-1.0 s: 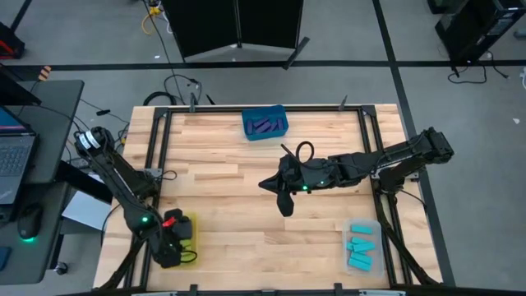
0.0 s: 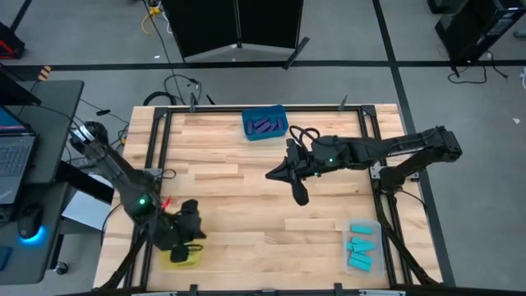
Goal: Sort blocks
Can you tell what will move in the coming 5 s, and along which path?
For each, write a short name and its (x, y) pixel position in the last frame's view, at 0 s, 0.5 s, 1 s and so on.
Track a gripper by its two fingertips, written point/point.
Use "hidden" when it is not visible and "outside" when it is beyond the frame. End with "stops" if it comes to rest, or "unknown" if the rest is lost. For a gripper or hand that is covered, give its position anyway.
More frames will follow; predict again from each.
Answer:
robot's left gripper: (205, 238)/(205, 238) (237, 218)/(237, 218) (252, 174)/(252, 174) (253, 162)/(253, 162) (241, 160)/(241, 160) (221, 158)/(221, 158) (206, 159)/(206, 159) (203, 155)/(204, 155) (205, 154)/(205, 154) (200, 145)/(201, 146) (203, 148)/(203, 148)
robot's right gripper: (267, 178)/(267, 177) (278, 171)/(278, 170) (293, 160)/(293, 160) (304, 160)/(304, 160) (315, 164)/(315, 164) (323, 165)/(323, 165) (331, 164)/(331, 164) (328, 168)/(328, 168) (326, 155)/(326, 155) (332, 149)/(332, 149) (331, 149)/(332, 148)

